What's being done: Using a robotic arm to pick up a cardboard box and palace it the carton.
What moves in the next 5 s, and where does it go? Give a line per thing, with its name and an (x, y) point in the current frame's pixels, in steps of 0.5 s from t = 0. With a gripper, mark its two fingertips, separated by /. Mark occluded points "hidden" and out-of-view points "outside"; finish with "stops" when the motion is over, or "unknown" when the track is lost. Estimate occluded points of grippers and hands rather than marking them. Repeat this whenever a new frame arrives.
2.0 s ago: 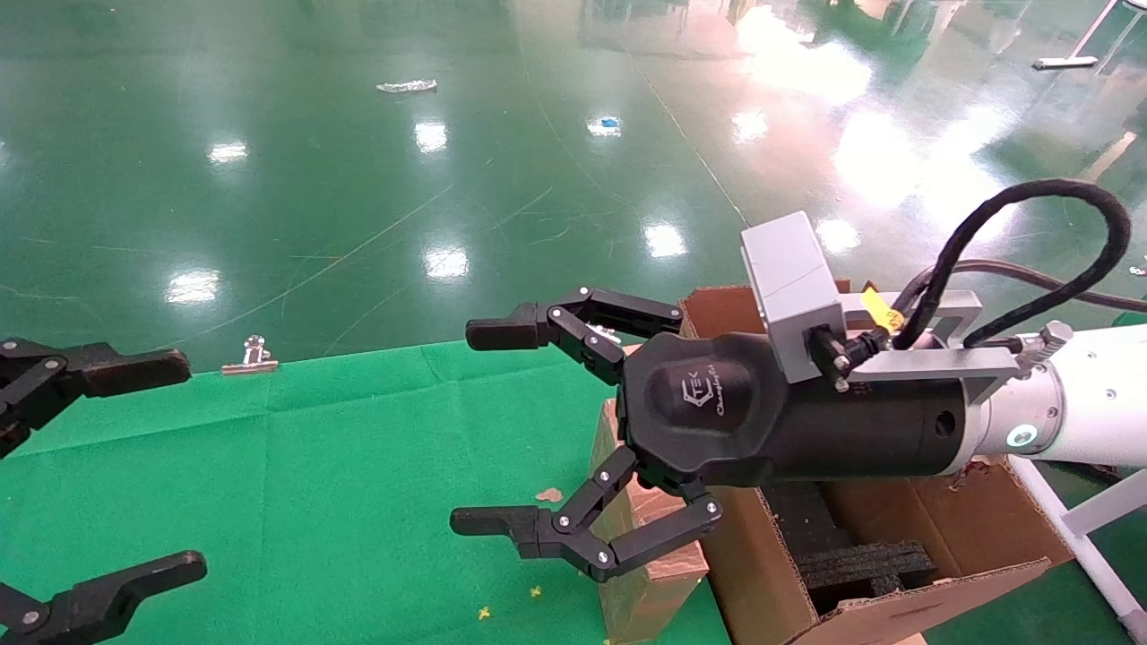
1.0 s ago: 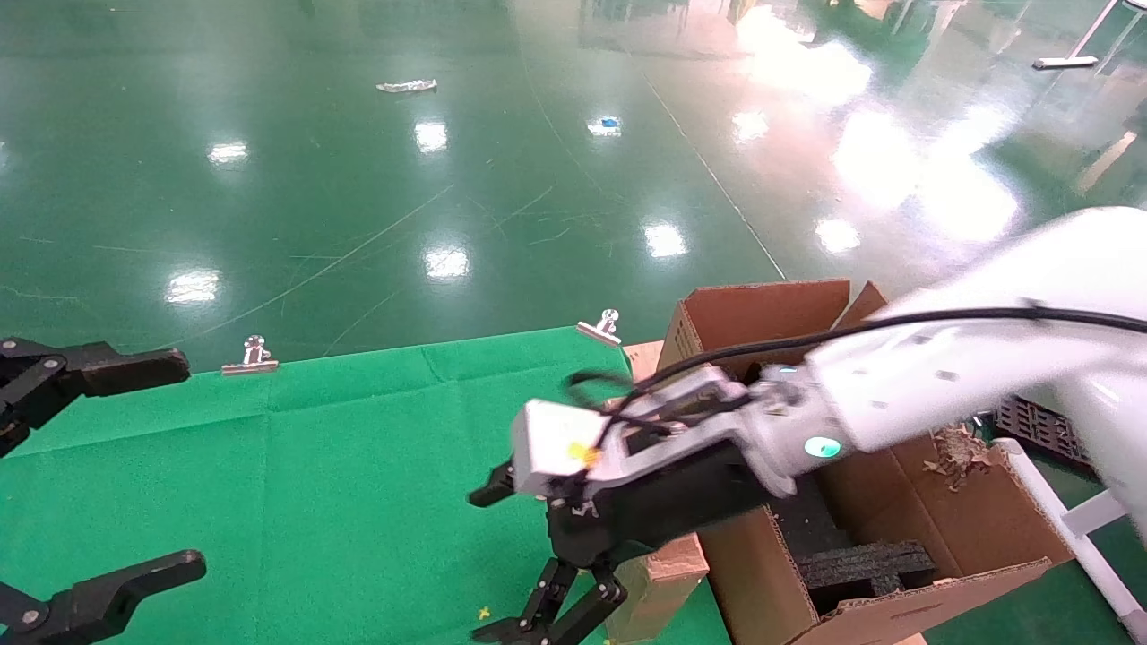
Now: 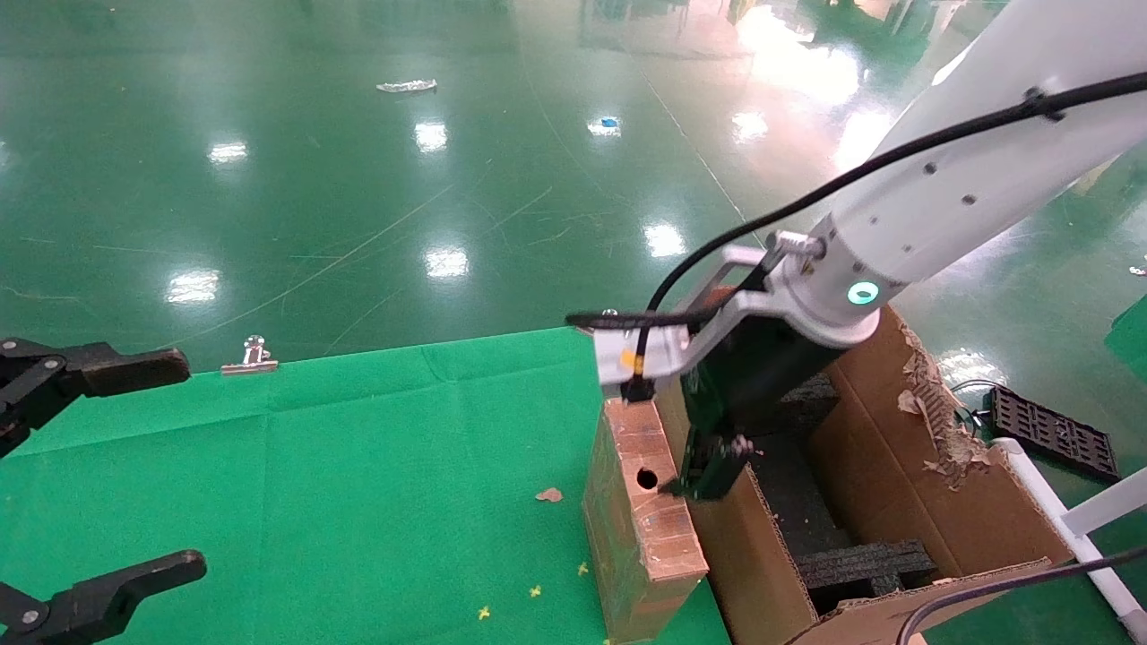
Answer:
small taped cardboard box: (638, 520) (638, 520) (638, 520) (638, 520) (641, 519) (647, 492) (628, 365) (683, 340) (788, 384) (893, 428) (903, 453)
left gripper: (186, 366)/(203, 564) (186, 366)/(203, 564) (186, 366)/(203, 564) (187, 366)/(203, 563) (194, 368)/(210, 553) (211, 385)/(226, 522) (225, 417)/(233, 478) (228, 421)/(235, 472) (223, 406)/(233, 491) (218, 392)/(232, 510) (200, 374)/(216, 544)
right gripper: (660, 412)/(660, 489) (652, 446)/(652, 527) (672, 444)/(633, 480) (671, 491)/(613, 525) (676, 514)/(622, 540) (681, 494)/(635, 516) (671, 357)/(636, 382) (725, 325)/(698, 349) (822, 362)/(800, 383) (920, 399)/(903, 418) (926, 434)/(899, 451)

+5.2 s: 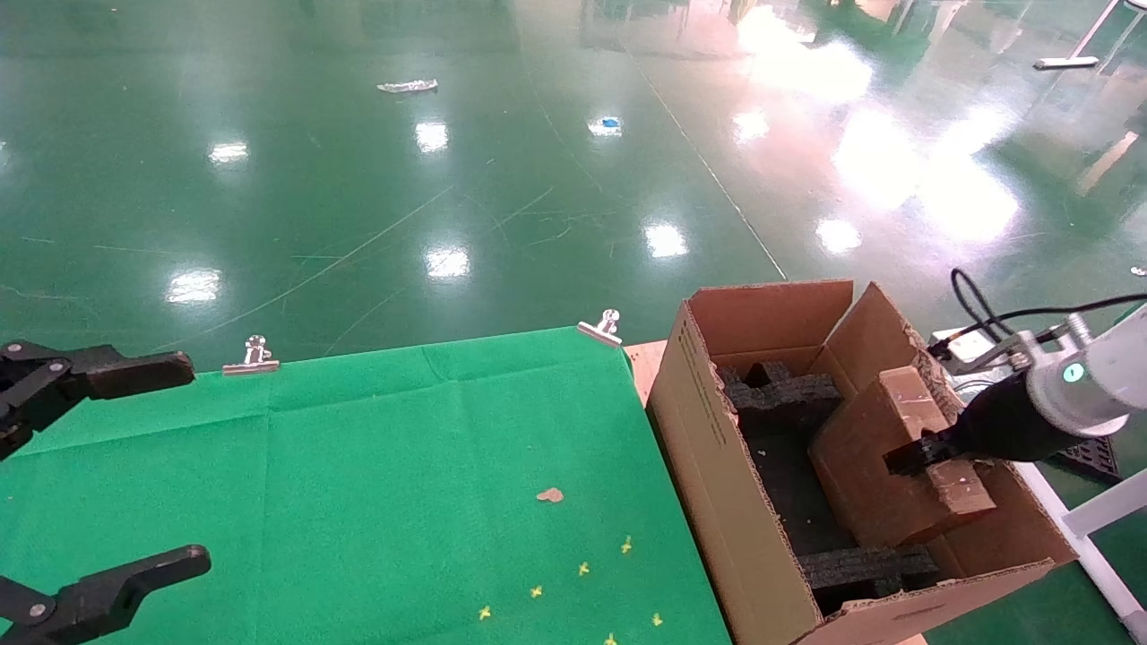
small taped cardboard box: (898, 460) (884, 468) (878, 471) (850, 484) (835, 491) stops
right gripper: (919, 448)/(887, 464) (909, 462)/(873, 477) (910, 466)/(873, 480) (901, 417)/(861, 435) (880, 251)/(843, 267) (871, 138)/(811, 173) (764, 179)/(704, 234) (626, 250)/(581, 328) (552, 291)/(519, 414) (492, 326)/(471, 500) (467, 337)/(451, 529)

